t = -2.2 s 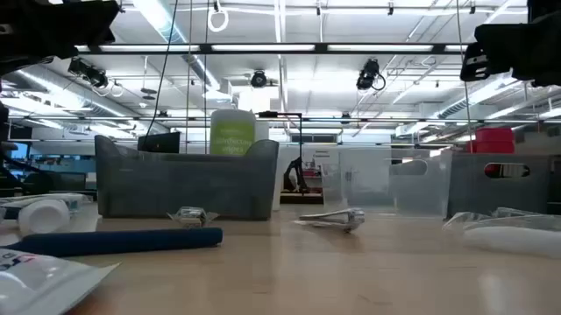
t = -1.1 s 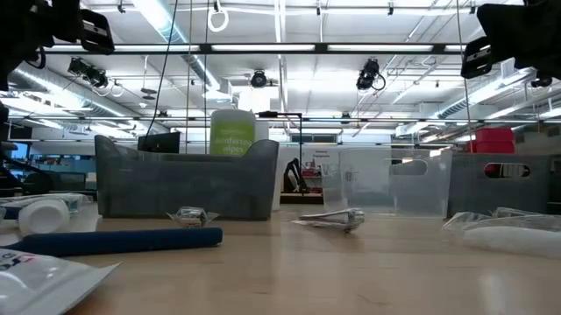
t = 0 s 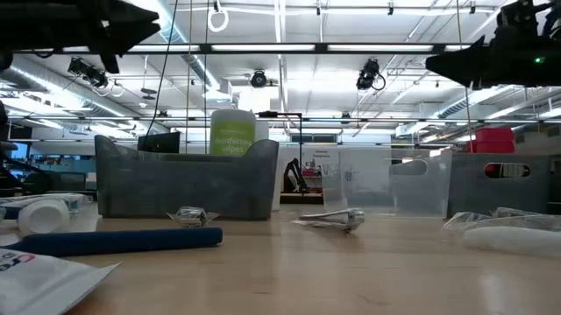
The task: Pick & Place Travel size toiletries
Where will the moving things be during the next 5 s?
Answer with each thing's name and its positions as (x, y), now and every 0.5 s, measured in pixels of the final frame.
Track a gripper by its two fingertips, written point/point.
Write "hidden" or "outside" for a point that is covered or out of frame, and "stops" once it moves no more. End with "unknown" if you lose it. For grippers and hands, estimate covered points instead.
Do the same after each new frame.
wrapped metal nail clipper: (521, 215) (521, 215) (521, 215) (521, 215) (521, 215) (469, 167) (407, 110) (380, 122) (377, 182) (375, 206) (375, 206)
robot's left gripper: (162, 24)/(161, 14) outside outside outside outside outside outside outside outside outside outside
robot's right gripper: (425, 62)/(425, 66) (433, 35)/(425, 47) outside/(418, 11) outside outside outside/(546, 241) (430, 97)/(426, 100) (367, 151)/(366, 151) (375, 172)/(372, 169) (491, 67)/(465, 99) outside/(522, 141)

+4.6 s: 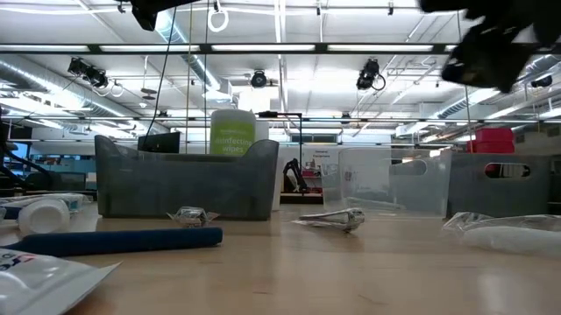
wrapped white toothbrush: (519, 236) (519, 236) (510, 238) (496, 185) (482, 126) (476, 122) (488, 181) (494, 200) stops
robot's left gripper: outside outside outside outside outside outside outside outside (182, 13)/outside (44, 102)/(45, 90) outside
robot's right gripper: (551, 46)/(511, 89) outside/(535, 171) outside/(546, 260) (504, 209)/(501, 209) (407, 47)/(407, 48) (437, 129)/(439, 128) (418, 141)/(424, 138) (358, 76)/(360, 81) (358, 83)/(359, 85) (372, 102)/(372, 101) (372, 101)/(371, 101)

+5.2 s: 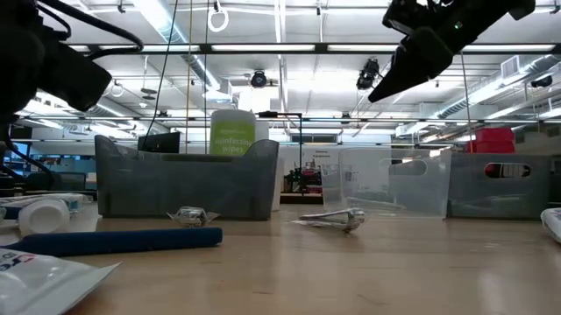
blue disposable razor: (9, 213) (9, 213) hidden hidden (221, 103) (219, 139) hidden hidden hidden hidden hidden
robot's left gripper: outside outside outside (132, 67)/(133, 65) (229, 106)/(230, 106) (213, 151)/(213, 151) (216, 155)/(217, 156) (269, 80)/(272, 72) (226, 31)/(224, 11) (158, 6)/outside (201, 12)/outside
robot's right gripper: (370, 99)/(370, 99) (367, 95)/(367, 96) (367, 96)/(367, 96) (363, 90)/(363, 91) (354, 78)/(356, 80) (355, 79)/(356, 80) (384, 86)/(376, 93) (383, 80)/(372, 91) (384, 82)/(373, 92) (386, 86)/(377, 94) outside

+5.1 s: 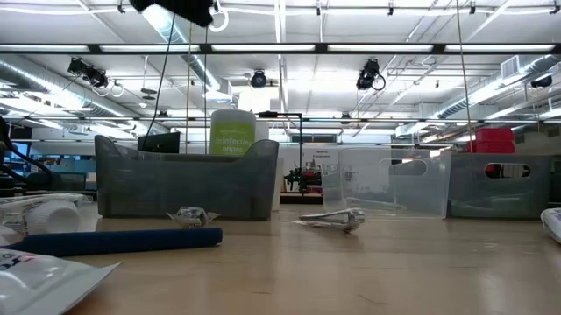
small white toothpaste tube: (554, 225) (554, 225) (554, 225) (556, 225) hidden (368, 84) (340, 86) (335, 81) (334, 80) (326, 85) (276, 104)
robot's left gripper: (211, 24)/(211, 9) (234, 28)/(224, 10) (255, 23)/(250, 3) (257, 28)/(254, 8) (259, 30)/(258, 10) (288, 56)/(300, 39) (299, 64)/(311, 49) (300, 77)/(312, 64) (310, 67)/(313, 64) (309, 71)/(309, 70) (270, 85)/(270, 85)
robot's right gripper: outside outside (553, 90)/(488, 104) outside/(534, 219) outside (365, 88)/(362, 85) (337, 89)/(336, 87) (331, 82)/(330, 79) (326, 79)/(325, 76) (326, 81)/(325, 74) (331, 90)/(329, 81)

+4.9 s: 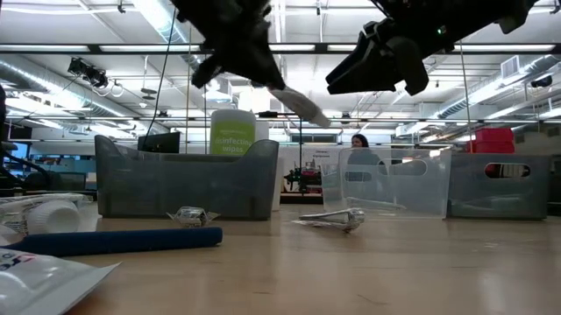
small white toothpaste tube: (299, 104) (185, 103) (205, 164) (181, 199) stops
wrapped pink and white toothbrush: hidden hidden hidden hidden hidden hidden hidden hidden (451, 100) (444, 133) (460, 185)
robot's left gripper: (283, 87)/(283, 87) (180, 89)/(180, 88) (203, 140)/(204, 139) (221, 120)/(225, 118) (265, 90)/(268, 85) (265, 89)/(268, 85) (265, 87)/(267, 83) (265, 87)/(266, 83) (269, 83)/(271, 80) stops
robot's right gripper: (330, 89)/(328, 79) (333, 95)/(331, 84) (334, 96)/(331, 87) (334, 96)/(329, 87) (394, 98)/(375, 102) outside outside outside (435, 64)/(435, 64) (427, 127)/(429, 127) (411, 127)/(416, 127)

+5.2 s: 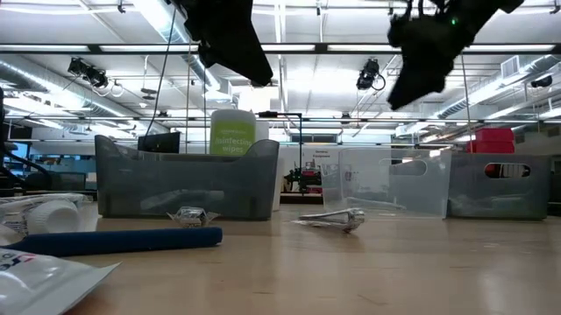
wrapped metal nail clipper: hidden hidden hidden hidden hidden hidden hidden (370, 186) (368, 202) stops
robot's left gripper: (268, 83)/(270, 79) (268, 83)/(270, 78) (267, 85)/(270, 81) (255, 107)/(256, 102) (249, 106)/(250, 100) (248, 104)/(249, 97) (255, 102)/(257, 96) (256, 94)/(258, 81) (243, 71)/(253, 47) (169, 109)/(178, 83) (140, 249)/(134, 248)
robot's right gripper: (390, 102)/(393, 109) (399, 51)/(384, 72) (527, 174)/(460, 184) outside outside (401, 109)/(389, 108) (362, 141)/(363, 140) (370, 175)/(371, 173) (326, 139)/(328, 138) (314, 123)/(316, 122) (312, 120)/(315, 120)

